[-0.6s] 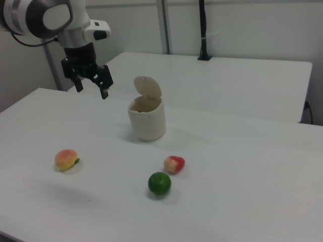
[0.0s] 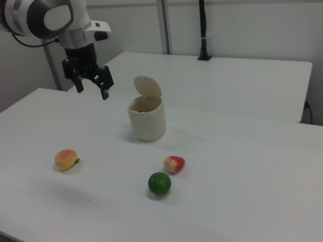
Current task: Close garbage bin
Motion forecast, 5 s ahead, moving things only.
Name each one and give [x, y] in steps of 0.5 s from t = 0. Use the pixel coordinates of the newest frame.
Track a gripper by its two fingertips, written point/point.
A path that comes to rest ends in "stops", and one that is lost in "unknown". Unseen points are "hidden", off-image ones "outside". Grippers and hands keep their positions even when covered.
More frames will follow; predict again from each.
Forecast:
gripper: [106, 98]/[83, 92] [107, 99]/[84, 92] [109, 98]/[87, 91] [108, 95]/[93, 91] [100, 94]/[100, 94] [111, 87]/[111, 87] [127, 74]/[127, 74] [144, 59]/[143, 59] [149, 58]/[149, 58] [148, 70]/[148, 70] [149, 75]/[149, 75]

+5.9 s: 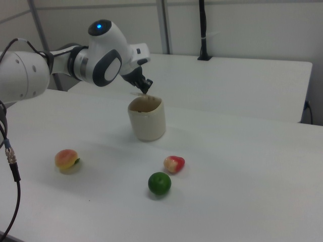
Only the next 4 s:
cream garbage bin lid: [145, 96] [145, 99] [145, 103] stops
gripper: [146, 92]/[146, 92] [143, 103]/[143, 103] [143, 107]/[143, 107] [143, 107]/[142, 107] [142, 108]/[142, 108] [143, 106]/[143, 106] [138, 95]/[132, 93] [117, 84]/[95, 77] [98, 86]/[75, 78]

